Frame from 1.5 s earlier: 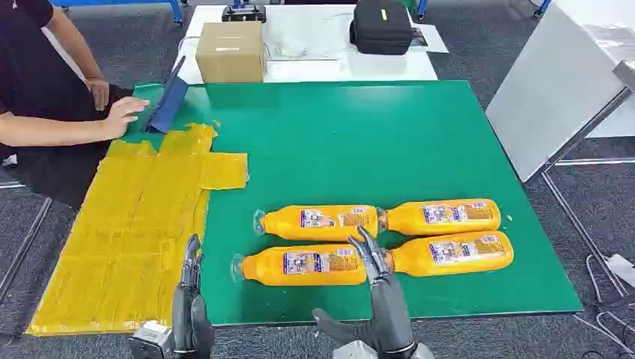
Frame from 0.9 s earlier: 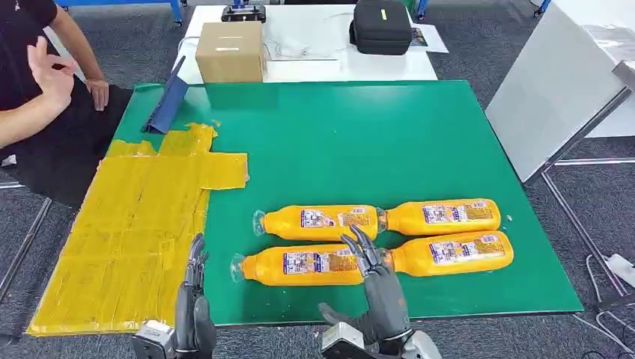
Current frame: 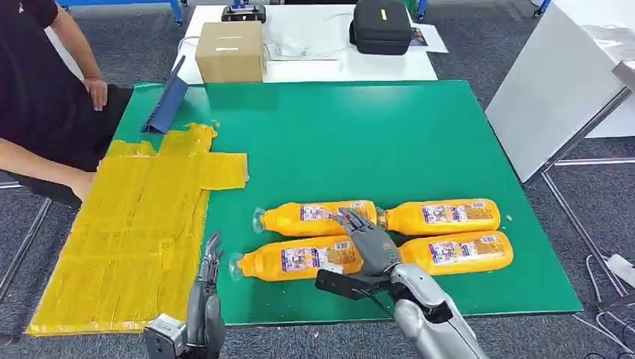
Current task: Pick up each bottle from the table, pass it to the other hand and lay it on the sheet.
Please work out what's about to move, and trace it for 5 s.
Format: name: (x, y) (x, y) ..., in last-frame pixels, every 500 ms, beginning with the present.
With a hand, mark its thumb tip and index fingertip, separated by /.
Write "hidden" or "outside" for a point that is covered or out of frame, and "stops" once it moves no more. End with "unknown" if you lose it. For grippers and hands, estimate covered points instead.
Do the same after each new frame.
orange detergent bottle: (300, 259) (299, 257) (298, 254) (298, 251) (304, 250) (307, 249) (302, 243) (268, 254) (256, 256) (226, 274) (206, 290)
orange detergent bottle: (317, 218) (310, 211) (303, 204) stops
left robot hand: (213, 296)/(216, 232) (213, 295)/(215, 232) (212, 294)/(214, 231) (211, 294)/(213, 231) (212, 292)/(213, 231) (211, 291)/(212, 232) (210, 288)/(208, 232) (221, 289)/(195, 234) (236, 289)/(195, 237) (232, 296)/(189, 239) (216, 300)/(190, 243)
right robot hand: (322, 269)/(330, 215) (313, 277)/(313, 225) (303, 286)/(296, 235) (301, 294)/(289, 242) (306, 285)/(299, 233) (309, 273)/(306, 229) (314, 264)/(312, 225) (290, 292)/(284, 238) (277, 293)/(275, 236) (251, 314)/(244, 254) (233, 325)/(224, 267)

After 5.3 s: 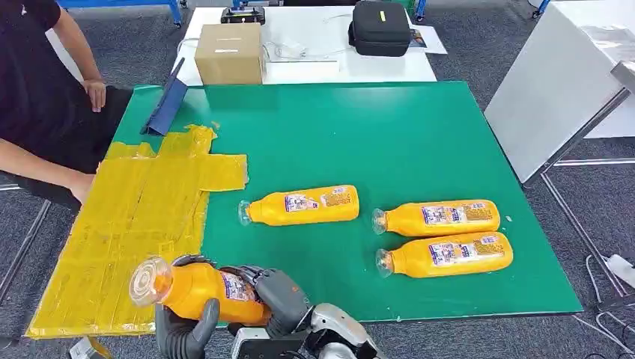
orange detergent bottle: (203, 293) (203, 283) (193, 274) (161, 272) (164, 263) (184, 238) (187, 231) (184, 239) (182, 240) (150, 239) (70, 237)
left robot hand: (213, 300)/(201, 258) (219, 292)/(201, 249) (216, 287)/(194, 239) (201, 282)/(190, 237) (210, 273)/(215, 239) (217, 264)/(218, 224) (209, 261)/(204, 214) (198, 262)/(189, 212) (163, 250)/(157, 201) (143, 238)/(141, 188) (153, 232)/(156, 178)
right robot hand: (230, 326)/(220, 269) (251, 305)/(244, 237) (275, 283)/(270, 210) (299, 253)/(295, 184) (303, 221)/(294, 161) (300, 212)/(291, 156) (303, 215)/(296, 161) (306, 219)/(303, 168) stops
human hand on the left: (99, 177)/(99, 190) (99, 177)/(99, 190) (99, 177)/(99, 190) (99, 177)/(99, 190) (102, 176)/(102, 190) (106, 178)/(106, 192) (107, 177)/(106, 190) (105, 172)/(105, 185) (140, 190)/(134, 214) (137, 206)/(126, 238) (62, 207)/(50, 242)
human hand on the right: (86, 93)/(95, 111) (86, 93)/(95, 111) (87, 94)/(96, 111) (88, 94)/(96, 112) (92, 95)/(100, 113) (100, 99)/(108, 117) (103, 101)/(110, 118) (100, 99)/(108, 116) (96, 96)/(105, 114) (93, 95)/(104, 112) (93, 93)/(102, 110)

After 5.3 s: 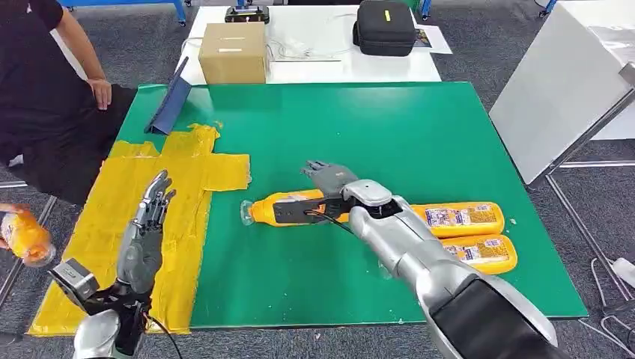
orange detergent bottle: (22, 235) (112, 153) (202, 72) (227, 54) stops
orange detergent bottle: (305, 207) (305, 216) (306, 224) (278, 189) (238, 164) (191, 195) (141, 241) (138, 251) (135, 255) (143, 249) (146, 252)
left robot hand: (159, 228)/(165, 172) (165, 224)/(172, 167) (171, 219)/(179, 163) (172, 232)/(176, 173) (185, 249)/(167, 178) (188, 261)/(163, 184) (188, 271)/(159, 191) (175, 277)/(153, 205) (171, 277)/(151, 224) (183, 262)/(155, 215) (184, 262)/(160, 216)
right robot hand: (306, 218)/(303, 171) (317, 231)/(313, 188) (329, 243)/(323, 205) (303, 228)/(303, 183) (258, 221)/(275, 169) (226, 248)/(231, 192) (196, 283)/(183, 225) (190, 295)/(169, 230) (189, 299)/(149, 227) (230, 255)/(222, 186) (279, 239)/(282, 170)
human hand on the left: (17, 207)/(5, 244) (112, 143)/(111, 168) (208, 78)/(218, 92) (216, 77)/(226, 89) (115, 147)/(119, 160) (95, 166)/(95, 179) (94, 173)/(91, 185) stops

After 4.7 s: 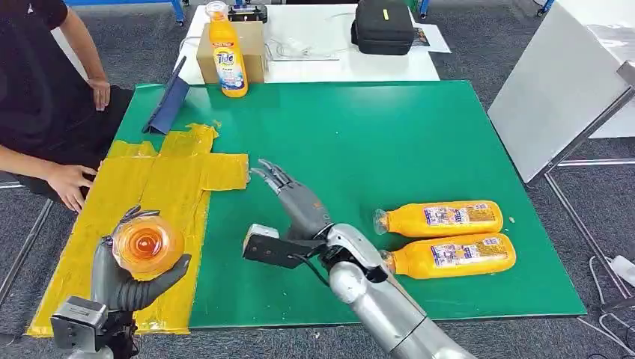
orange detergent bottle: (147, 247) (146, 256) (145, 265) (146, 273) (154, 275) (163, 276) (159, 271) (126, 259) (17, 208) (78, 75) (206, 62)
left robot hand: (189, 256)/(157, 211) (181, 265)/(162, 220) (173, 275)/(168, 228) (168, 283)/(172, 234) (175, 287)/(168, 231) (181, 290)/(164, 228) (141, 275)/(129, 211) (100, 259)/(96, 195) (99, 256)/(94, 192) (96, 248)/(89, 185) (68, 248)/(88, 178)
right robot hand: (247, 237)/(251, 170) (301, 239)/(302, 170) (354, 242)/(353, 170) (398, 246)/(395, 172) (406, 258)/(398, 186) (413, 269)/(402, 200) (441, 272)/(427, 210) (470, 273)/(454, 218) (484, 273)/(472, 217) (491, 274)/(482, 225) (474, 288)/(469, 239)
human hand on the left: (96, 172)/(93, 184) (98, 173)/(95, 185) (100, 174)/(96, 186) (99, 174)/(95, 186) (83, 169)/(83, 185) (68, 164)/(71, 184) (108, 202)/(103, 232) (123, 235)/(110, 271) (8, 186)/(9, 213) (72, 78)/(94, 93) (213, 66)/(224, 80)

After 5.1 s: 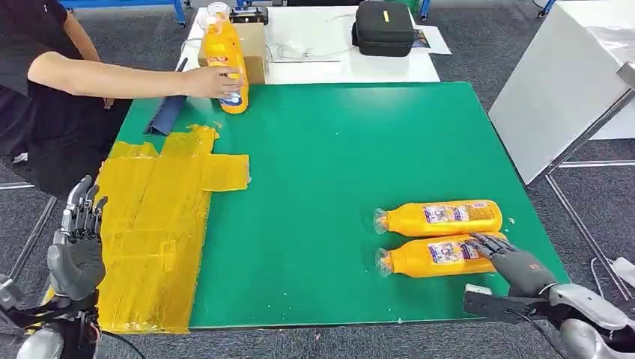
orange detergent bottle: (229, 55) (229, 55) (224, 59) (219, 64) (214, 68) (209, 65) (206, 59) (207, 54) stops
orange detergent bottle: (226, 65) (227, 69) (223, 73) (219, 77) (214, 81) (209, 78) (207, 73) (208, 69) stops
orange detergent bottle: (447, 255) (446, 250) (443, 253) (440, 255) (437, 258) (417, 244) (360, 216) (307, 180) (265, 191) (218, 234) (207, 247)
orange detergent bottle: (440, 218) (440, 214) (432, 214) (425, 213) (418, 212) (418, 212) (422, 211) stops
left robot hand: (62, 248)/(87, 177) (62, 241)/(93, 172) (68, 216)/(101, 146) (75, 191)/(109, 121) (82, 167)/(117, 96) (84, 179)/(120, 109) (106, 197)/(137, 137) (167, 234)/(170, 162) (209, 255)/(190, 170) (226, 257)/(196, 173) (228, 259)/(206, 185)
right robot hand: (470, 291)/(466, 242) (459, 283)/(458, 233) (451, 280)/(453, 233) (442, 277)/(448, 233) (434, 274)/(443, 233) (433, 272)/(433, 231) (374, 257)/(381, 214) (307, 232)/(330, 185) (265, 247)/(289, 196) (225, 287)/(242, 235) (216, 299)/(232, 247)
human hand on the left: (232, 68)/(242, 82) (135, 51)/(149, 61) (118, 99)/(127, 112) (101, 148)/(105, 163) (84, 196)/(82, 213) (80, 196)/(78, 212) (78, 192)/(76, 206) (79, 187)/(77, 201) stops
human hand on the right: (100, 93)/(107, 109) (100, 94)/(107, 111) (90, 99)/(98, 116) (79, 105)/(89, 122) (68, 110)/(80, 127) (64, 108)/(77, 126) (62, 103)/(76, 120) (64, 98)/(77, 116) stops

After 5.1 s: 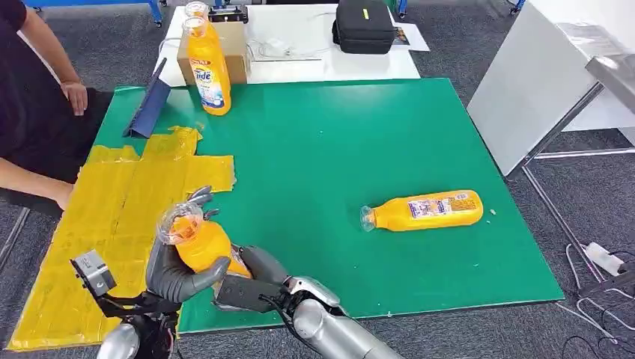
orange detergent bottle: (206, 248) (206, 248) (199, 243) (184, 245) (181, 263) (184, 262) (189, 246) (194, 231) (174, 201) (137, 162) (100, 122)
orange detergent bottle: (425, 211) (425, 211) (425, 211) (427, 211) (427, 211) (427, 211) (427, 212) (427, 212) (429, 215) (430, 219) (432, 223)
left robot hand: (227, 260)/(208, 187) (228, 262)/(212, 212) (226, 256)/(202, 209) (221, 251)/(200, 217) (229, 270)/(228, 243) (217, 267)/(225, 238) (193, 250)/(201, 212) (169, 232)/(176, 185) (158, 224)/(165, 173) (156, 222)/(164, 170) (154, 221)/(162, 168)
right robot hand: (215, 300)/(231, 248) (216, 297)/(233, 243) (267, 260)/(271, 199) (343, 218)/(353, 166) (388, 200)/(392, 154) (413, 203)/(413, 158) (425, 220)/(420, 173) (438, 238)/(428, 188) (442, 246)/(433, 198) (441, 247)/(435, 203) (440, 248)/(437, 208)
human hand on the left: (79, 185)/(77, 199) (79, 185)/(77, 199) (80, 184)/(78, 199) (82, 184)/(79, 199) (82, 184)/(79, 199) (100, 185)/(98, 202) (131, 189)/(130, 207) (161, 192)/(162, 211) (157, 180)/(162, 198) (132, 156)/(142, 171) (106, 133)/(121, 145)

